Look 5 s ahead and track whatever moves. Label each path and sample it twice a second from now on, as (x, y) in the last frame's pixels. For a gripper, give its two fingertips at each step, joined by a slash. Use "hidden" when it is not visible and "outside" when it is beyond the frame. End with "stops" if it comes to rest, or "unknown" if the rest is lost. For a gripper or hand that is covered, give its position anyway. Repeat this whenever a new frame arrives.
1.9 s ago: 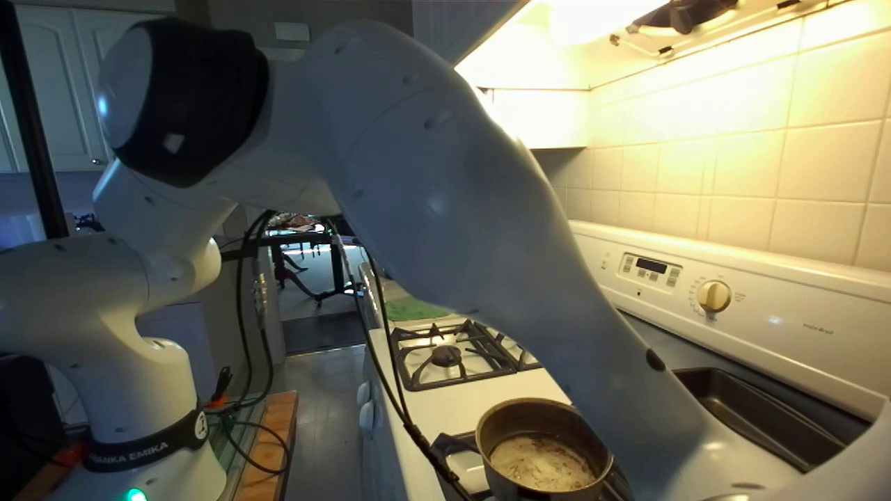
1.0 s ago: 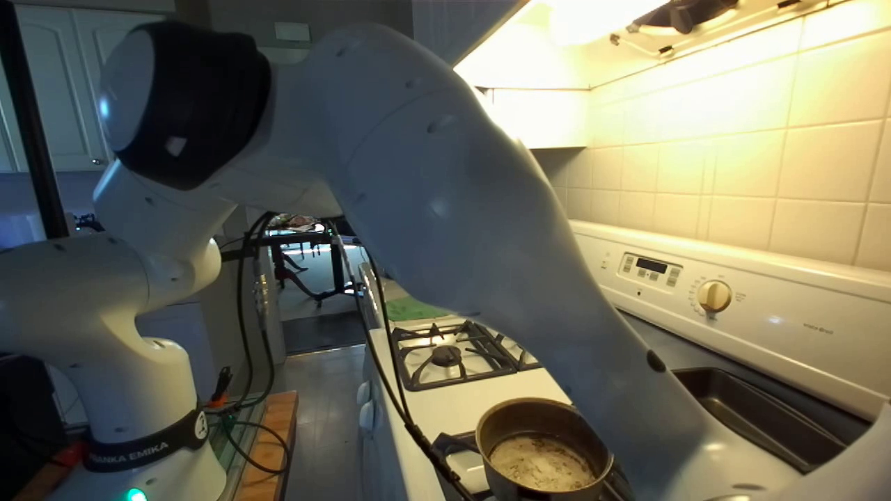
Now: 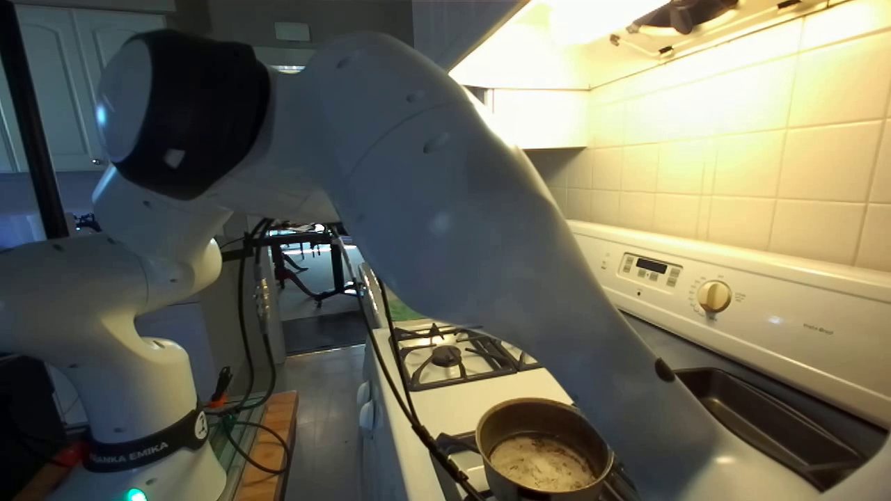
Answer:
metal spoon: hidden hidden hidden hidden hidden hidden hidden hidden hidden (674, 497) (605, 482)
gripper: outside outside outside outside outside outside outside outside outside outside (607, 486)/(596, 482)

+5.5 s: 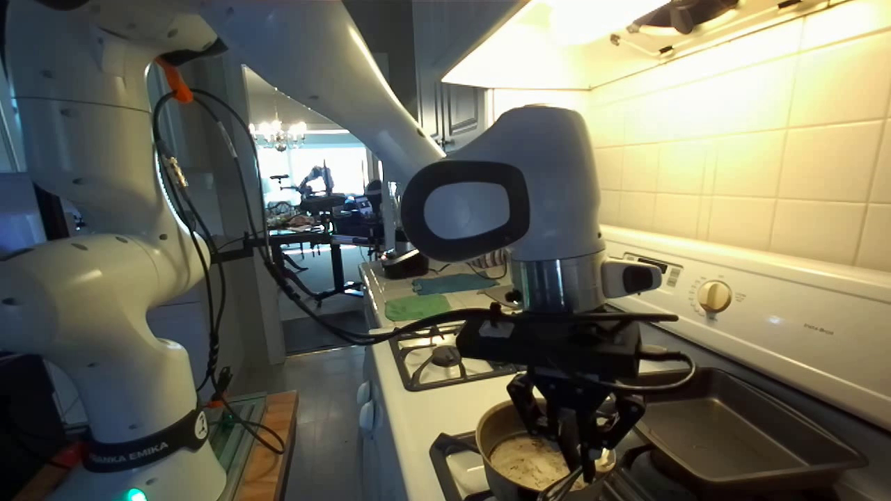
metal spoon: (578, 476) (575, 466) (561, 464) (551, 470) (548, 472) (552, 473) (559, 474) (567, 476) (565, 474) (551, 471) (540, 468)
gripper: (587, 477)/(576, 474) (584, 467)/(573, 466) (565, 470)/(555, 470) (557, 474)/(547, 474) (552, 470)/(542, 471) (549, 464)/(540, 465) (557, 464)/(548, 463) (572, 474)/(563, 474) (574, 479)/(564, 478) (556, 468)/(546, 468) (544, 463)/(534, 464)

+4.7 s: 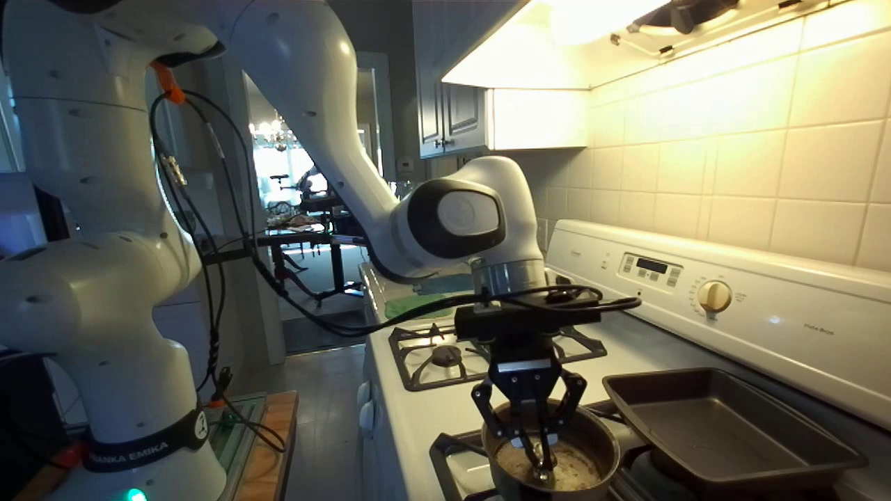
metal spoon: (543, 469) (537, 467) (540, 466) (547, 468) (553, 473) (558, 478) (558, 481) (551, 478) stops
gripper: (548, 467)/(538, 468) (542, 461)/(533, 461) (541, 464)/(533, 464) (555, 466)/(545, 466) (562, 474)/(552, 474) (566, 482)/(556, 482) (561, 485)/(551, 485) (556, 480)/(546, 481) (553, 474)/(544, 474) (557, 475)/(548, 475) (566, 480)/(557, 480)

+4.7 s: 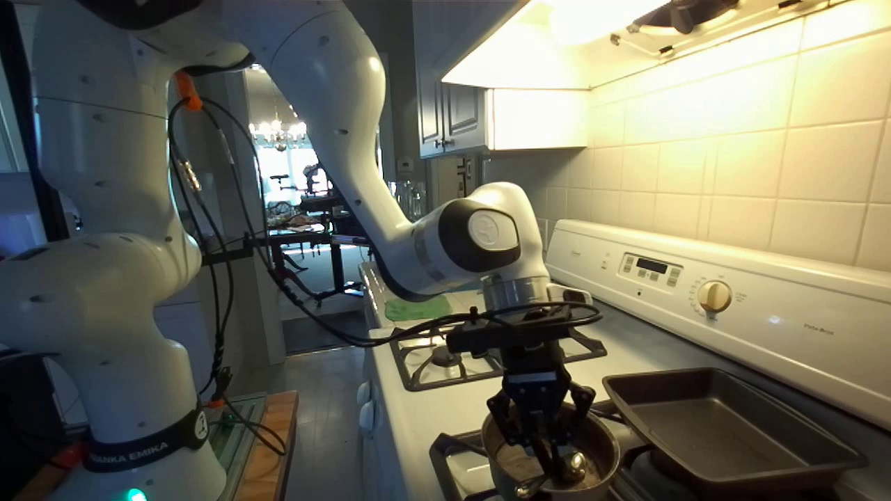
gripper: (561, 477)/(552, 477) (566, 480)/(557, 480) (564, 479)/(555, 479) (571, 462)/(562, 462) (571, 429)/(562, 429) (558, 395)/(550, 396) (559, 392)/(546, 394) (581, 433)/(532, 433) (576, 463)/(530, 455) (563, 472)/(552, 469) (564, 472)/(559, 470)

